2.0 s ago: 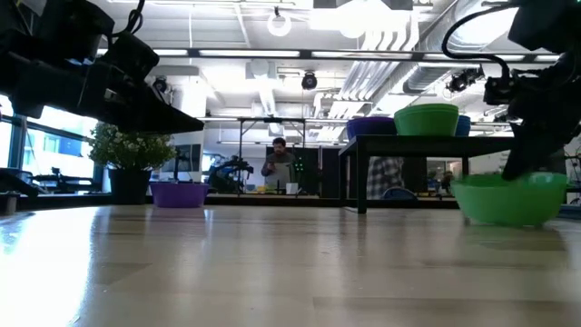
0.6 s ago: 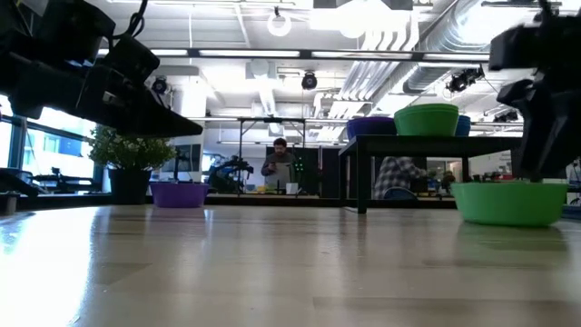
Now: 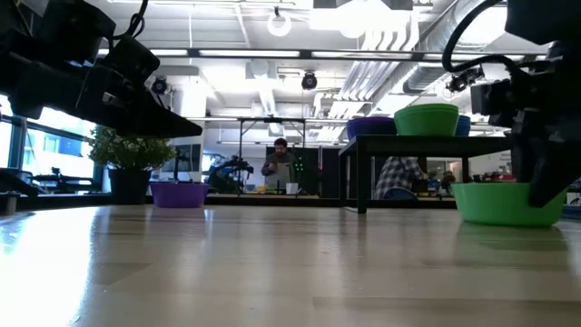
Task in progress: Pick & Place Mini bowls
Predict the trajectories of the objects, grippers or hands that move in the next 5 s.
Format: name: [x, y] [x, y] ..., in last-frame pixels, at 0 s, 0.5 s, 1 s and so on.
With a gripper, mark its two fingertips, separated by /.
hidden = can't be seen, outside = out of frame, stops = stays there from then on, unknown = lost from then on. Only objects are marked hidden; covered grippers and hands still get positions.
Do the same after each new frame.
green bowl: [508, 203] [507, 169] [439, 54] [429, 79] [429, 104] [429, 113] stops
robot's left gripper: [200, 130]/[200, 130] [200, 132]/[200, 132] [200, 132]/[200, 132] [199, 133]/[199, 133] [200, 133]/[200, 133] [199, 135]/[199, 135] [200, 141]/[200, 141] [203, 138]/[203, 138] [197, 152]/[200, 152] [194, 181]/[201, 185] [197, 190]/[201, 193]
robot's right gripper: [532, 205]/[523, 199] [524, 173]/[524, 173] [435, 32]/[435, 32] [424, 77]/[424, 77] [423, 102]/[423, 102] [413, 93]/[414, 95] [406, 74]/[406, 74] [392, 51]/[392, 52] [385, 19]/[385, 19] stops

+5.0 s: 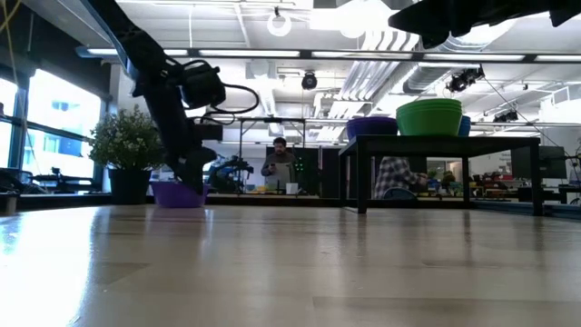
purple bowl: [180, 194] [229, 176] [279, 157] [298, 189] [293, 199] [292, 200] [292, 200] [292, 200] [292, 200] [292, 200] [304, 199]
robot's left gripper: [197, 189]/[201, 192] [202, 187]/[202, 187] [280, 156]/[280, 156] [307, 190]/[307, 190] [285, 177]/[283, 177] [267, 145]/[267, 145] [233, 126]/[233, 126] [216, 125]/[216, 125] [213, 131]/[213, 131] [212, 133]/[212, 133] [211, 136]/[211, 136]
robot's right gripper: [389, 21]/[388, 21] [389, 20]/[388, 21] [398, 6]/[398, 6] [400, 7]/[399, 7] [399, 9]/[399, 9] [375, 51]/[375, 52] [344, 100]/[341, 98] [320, 146]/[316, 141] [307, 185]/[302, 177] [307, 189]/[304, 185] [308, 189]/[308, 189]

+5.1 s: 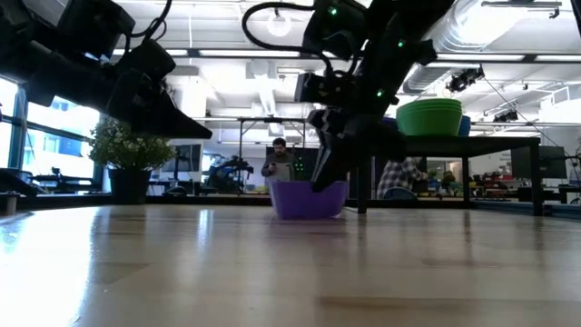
purple bowl: [309, 199] [327, 88] [359, 84] [368, 94] [371, 107] [373, 118] [373, 124] stops
robot's left gripper: [211, 134]/[211, 134] [200, 119]/[200, 119] [191, 123]/[191, 123] [189, 119]/[189, 119] [189, 120]/[189, 120] [189, 120]/[189, 120] [188, 122]/[188, 122] [185, 123]/[185, 123] [177, 121]/[177, 121] [168, 112]/[168, 112] [155, 107]/[155, 107]
robot's right gripper: [313, 188]/[313, 187] [333, 77]/[333, 77] [353, 56]/[353, 56] [366, 93]/[366, 93] [366, 101]/[366, 101] [367, 110]/[367, 110] [366, 109]/[368, 109] [356, 86]/[356, 86] [368, 41]/[368, 41] [399, 43]/[399, 43] [416, 41]/[416, 41]

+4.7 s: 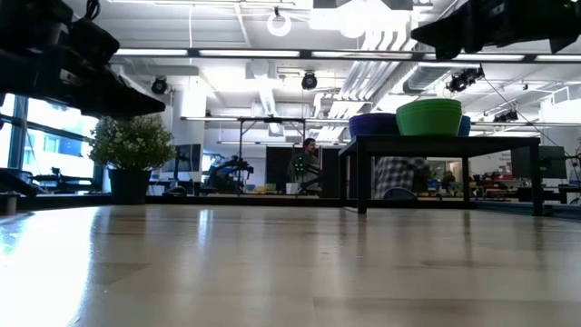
robot's left gripper: [161, 111]/[161, 111] [151, 99]/[151, 99] [153, 96]/[153, 96] [157, 66]/[157, 66] [158, 87]/[158, 87] [161, 107]/[161, 107] stops
robot's right gripper: [411, 33]/[411, 33] [421, 54]/[421, 54] [445, 57]/[445, 57] [449, 55]/[449, 55] [450, 57]/[450, 57] [440, 101]/[440, 101] [440, 103]/[440, 103] [439, 111]/[439, 111] stops

